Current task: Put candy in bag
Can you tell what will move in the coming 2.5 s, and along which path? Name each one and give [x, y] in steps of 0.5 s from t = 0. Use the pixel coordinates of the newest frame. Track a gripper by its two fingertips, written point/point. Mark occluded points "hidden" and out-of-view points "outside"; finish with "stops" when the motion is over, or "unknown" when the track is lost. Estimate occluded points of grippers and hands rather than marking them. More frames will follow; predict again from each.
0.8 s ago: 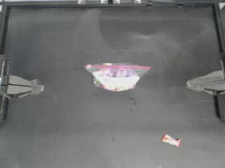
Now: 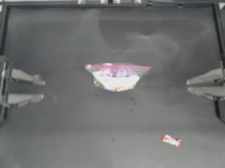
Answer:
left gripper: [45, 83]/[44, 96] [46, 76]/[45, 101] [48, 72]/[48, 96] [49, 68]/[50, 91] stops
right gripper: [187, 83]/[188, 89] [182, 70]/[186, 100] [156, 60]/[158, 88] [131, 50]/[130, 76] [113, 52]/[113, 76] [96, 55]/[98, 79]

